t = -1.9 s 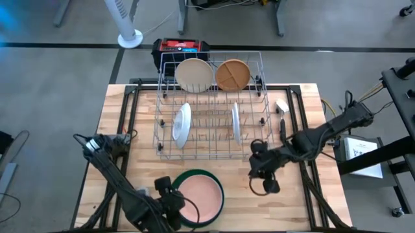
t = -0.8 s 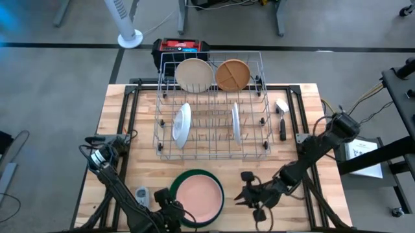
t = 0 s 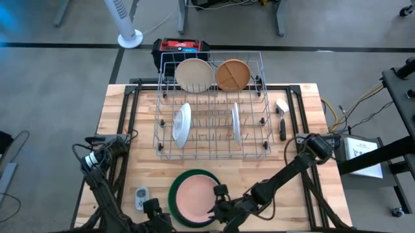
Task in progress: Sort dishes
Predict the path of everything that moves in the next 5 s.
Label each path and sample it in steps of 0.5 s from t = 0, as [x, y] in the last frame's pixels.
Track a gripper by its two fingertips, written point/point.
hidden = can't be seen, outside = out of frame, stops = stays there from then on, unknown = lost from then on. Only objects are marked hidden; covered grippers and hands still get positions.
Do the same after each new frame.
robot's left gripper: [170, 215]/[173, 228] [167, 218]/[170, 231] [167, 218]/[170, 232] [168, 218]/[171, 232] [168, 218]/[171, 231] [170, 214]/[175, 226] [171, 213]/[176, 226] [173, 212]/[178, 225] [178, 207]/[184, 218] [169, 188]/[178, 195] [170, 187]/[179, 193]
robot's right gripper: [208, 216]/[207, 213] [202, 222]/[201, 216] [202, 221]/[201, 214] [203, 220]/[202, 214] [202, 219]/[202, 212] [198, 210]/[198, 203] [201, 219]/[200, 211] [203, 218]/[203, 212] [203, 215]/[203, 215] [206, 221]/[205, 215] [210, 221]/[208, 211]

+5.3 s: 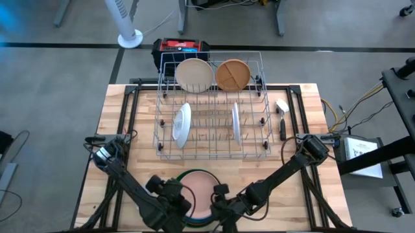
robot's left gripper: [172, 183]/[179, 190] [173, 176]/[179, 182] [176, 178]/[182, 186] [175, 179]/[181, 185] [177, 181]/[183, 187] [178, 183]/[182, 187] stops
robot's right gripper: [213, 219]/[211, 209] [218, 215]/[216, 205] [228, 207]/[226, 197] [233, 203]/[233, 193] stops

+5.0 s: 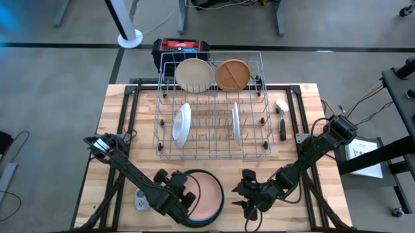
pink plate: [198, 196] [201, 195] [207, 198] [212, 201] [217, 200] [223, 189] [234, 138] [245, 88] [241, 71] [246, 62] [253, 62]
robot's left gripper: [182, 182]/[182, 182] [185, 179]/[185, 179] [188, 180]/[188, 180] [198, 184]/[198, 184] [204, 184]/[206, 187] [197, 185]/[202, 194] [187, 177]/[191, 186] [184, 114]/[188, 121] [197, 106]/[200, 114] [213, 121]/[215, 129] [187, 111]/[190, 119]
robot's right gripper: [232, 202]/[232, 192] [230, 198]/[231, 187] [223, 193]/[226, 180] [221, 191]/[224, 181] [224, 192]/[224, 191] [231, 190]/[231, 188] [244, 156]/[245, 154] [256, 87]/[257, 86] [253, 60]/[254, 59] [257, 55]/[258, 54] [258, 61]/[258, 59]

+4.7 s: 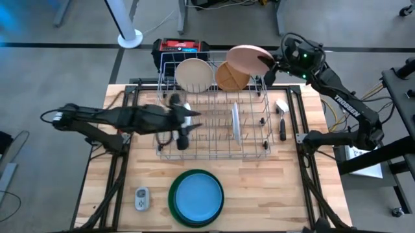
pink plate: [250, 60] [254, 63] [255, 63] [247, 70] [239, 77] [237, 82] [238, 86] [238, 86] stops
robot's left gripper: [202, 116]/[204, 124] [184, 110]/[186, 118] [180, 106]/[184, 114] [181, 108]/[184, 116] stops
robot's right gripper: [258, 57]/[259, 55] [263, 61]/[264, 60] [263, 61]/[265, 60] [252, 67]/[252, 65] [246, 72]/[246, 71] [243, 76]/[244, 75] [244, 81]/[244, 80] stops

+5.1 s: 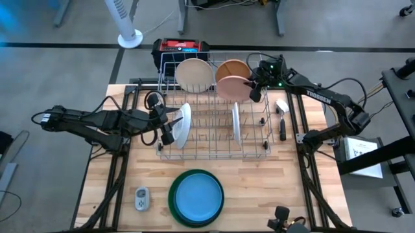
robot's left gripper: [180, 110]/[183, 117] [180, 110]/[183, 117] [180, 110]/[183, 117] [182, 114]/[184, 121] [185, 147]/[184, 156] [183, 169]/[184, 178] [176, 195]/[177, 204] [175, 212]/[177, 221] [174, 212]/[177, 220] [178, 210]/[181, 217] [178, 209]/[181, 217]
robot's right gripper: [243, 83]/[244, 80] [244, 82]/[246, 78] [247, 80]/[250, 74] [256, 82]/[259, 75] [251, 113]/[251, 104] [252, 148]/[250, 138] [246, 170]/[247, 161] [237, 185]/[239, 177] [226, 191]/[229, 183] [217, 191]/[221, 183] [215, 188]/[219, 181]

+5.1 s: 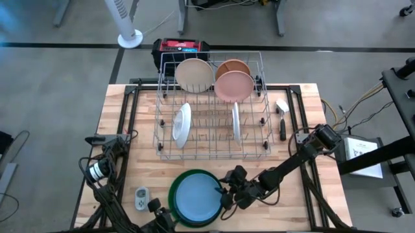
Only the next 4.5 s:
robot's left gripper: [178, 210]/[181, 217] [178, 209]/[181, 217] [178, 209]/[181, 217] [178, 209]/[181, 217] [178, 209]/[181, 217] [179, 208]/[182, 215] [179, 208]/[182, 215] [178, 208]/[182, 215] [179, 210]/[183, 218] [175, 217]/[179, 226]
robot's right gripper: [215, 188]/[219, 180] [215, 186]/[219, 179] [216, 188]/[219, 179] [217, 188]/[220, 180] [217, 188]/[221, 181] [215, 188]/[219, 181] [215, 186]/[218, 181] [216, 184]/[216, 183] [214, 183]/[214, 183] [214, 177]/[214, 177]

